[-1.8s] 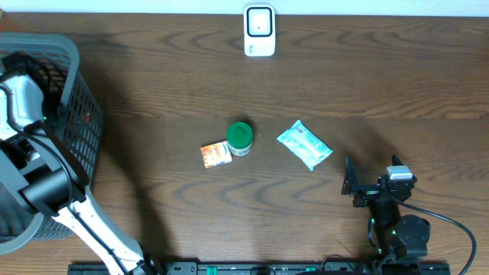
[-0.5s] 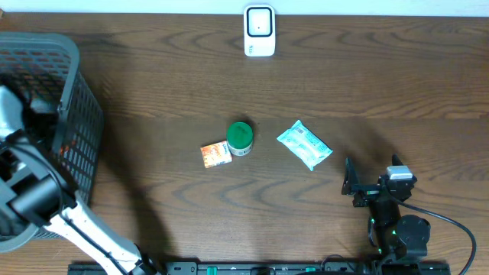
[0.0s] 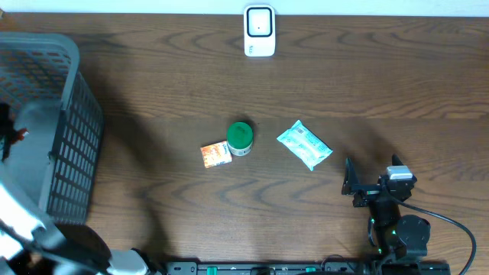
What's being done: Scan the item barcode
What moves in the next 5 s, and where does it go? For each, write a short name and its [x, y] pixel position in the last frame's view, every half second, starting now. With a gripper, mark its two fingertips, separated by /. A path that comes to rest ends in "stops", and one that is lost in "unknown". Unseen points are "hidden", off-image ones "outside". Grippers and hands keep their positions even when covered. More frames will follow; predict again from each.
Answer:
red-brown candy bar: [12, 137] [63, 180] [63, 180] hidden hidden hidden [29, 136] [87, 79] [240, 102] [273, 133] [270, 135]
left gripper: [6, 133]/[12, 136] outside [17, 141]/[40, 131] [21, 144]/[41, 137] [27, 150]/[43, 146] [34, 156]/[45, 155] [17, 113]/[25, 114] [72, 53]/[80, 56] [244, 87]/[252, 91] [276, 118]/[287, 121] [267, 109]/[285, 110]

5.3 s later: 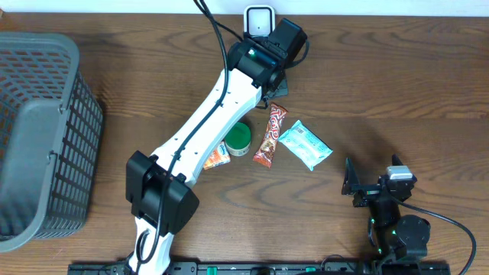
red-brown candy bar: [270, 135] [270, 135] [270, 135] [259, 128] stops
left gripper: [263, 93]/[286, 95] [264, 115]/[290, 115] [264, 130]/[287, 132] [255, 126]/[277, 128] [258, 104]/[284, 107] [249, 99]/[274, 102] [248, 117]/[264, 118] [246, 119]/[264, 120] [122, 37]/[155, 62] outside [0, 50]/[4, 52]
right gripper: [348, 158]/[395, 155] [348, 158]/[395, 155] [348, 158]/[395, 155] [348, 158]/[395, 155] [348, 158]/[395, 155] [348, 158]/[395, 155] [348, 158]/[395, 155] [348, 158]/[395, 155] [348, 155]/[394, 150] [332, 157]/[345, 136] [256, 134]/[272, 116]

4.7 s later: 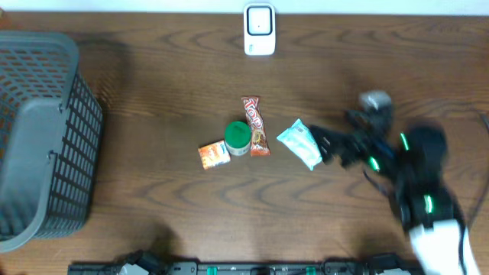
white jar with green lid: [238, 139] [238, 139] [238, 139] [238, 139] [240, 138] [242, 130] [248, 120] [266, 118] [278, 115] [268, 109] [259, 83]
left gripper: outside [0, 45]/[4, 46] [0, 27]/[2, 21] [0, 27]/[2, 21] [0, 27]/[2, 21] [0, 31]/[4, 23] [7, 46]/[15, 33] [24, 65]/[38, 54] [38, 80]/[57, 70] stops
right gripper: [321, 159]/[312, 128] [231, 127]/[257, 113] [220, 136]/[253, 122] [220, 152]/[253, 137] [226, 153]/[255, 139] [230, 142]/[255, 131] [236, 130]/[261, 123] [252, 123]/[277, 124] [263, 117]/[288, 125] [253, 110]/[275, 122] [247, 87]/[265, 93]

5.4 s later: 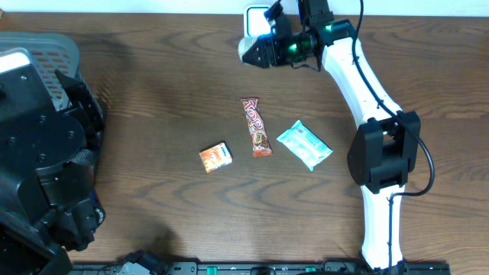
white jar with green lid: [255, 50] [258, 34] [261, 18] [258, 15] [278, 22] [380, 52] [454, 100] [487, 154] [487, 159] [487, 155] [487, 153]
right gripper: [244, 59]/[260, 52] [250, 44]/[262, 32] [255, 29]/[264, 12] [251, 27]/[262, 9] [271, 33]/[280, 13] [367, 59]/[385, 49] [439, 101]/[463, 103] [478, 147]/[487, 159] outside [429, 78]/[452, 109] [348, 117]/[373, 140]

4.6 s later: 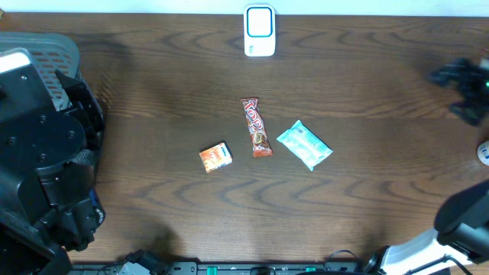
light blue wipes packet: [305, 144] [305, 144] [304, 144] [300, 144] [290, 142] [282, 139] [286, 152] [289, 153] [301, 146] [316, 112] [315, 62]
right gripper: [429, 78]/[452, 109] [319, 131]/[344, 150] [306, 136]/[328, 157] [303, 137]/[321, 157] [293, 139]/[307, 152] [293, 141]/[298, 147] [299, 153]/[303, 158] [304, 154]/[308, 158] [315, 148]/[319, 153] [324, 115]/[328, 120] [315, 66]/[320, 67]

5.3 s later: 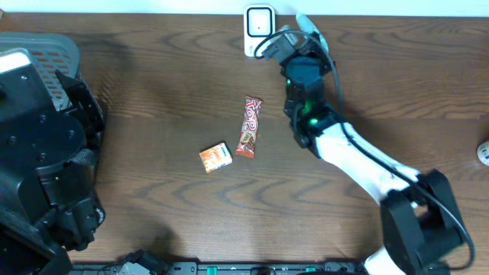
light blue wipes packet: [312, 34] [290, 18] [277, 28] [267, 15] [266, 26] [281, 39] [343, 24] [404, 9] hidden [487, 128] [487, 128]
right gripper: [311, 37]/[316, 35] [287, 18]/[291, 18] [272, 25]/[277, 25] [260, 15]/[264, 15] [258, 34]/[262, 34] [266, 52]/[271, 52] [331, 36]/[337, 35] [396, 20]/[403, 17] [473, 80]/[474, 85] [422, 57]/[449, 63] [331, 91]/[349, 85]

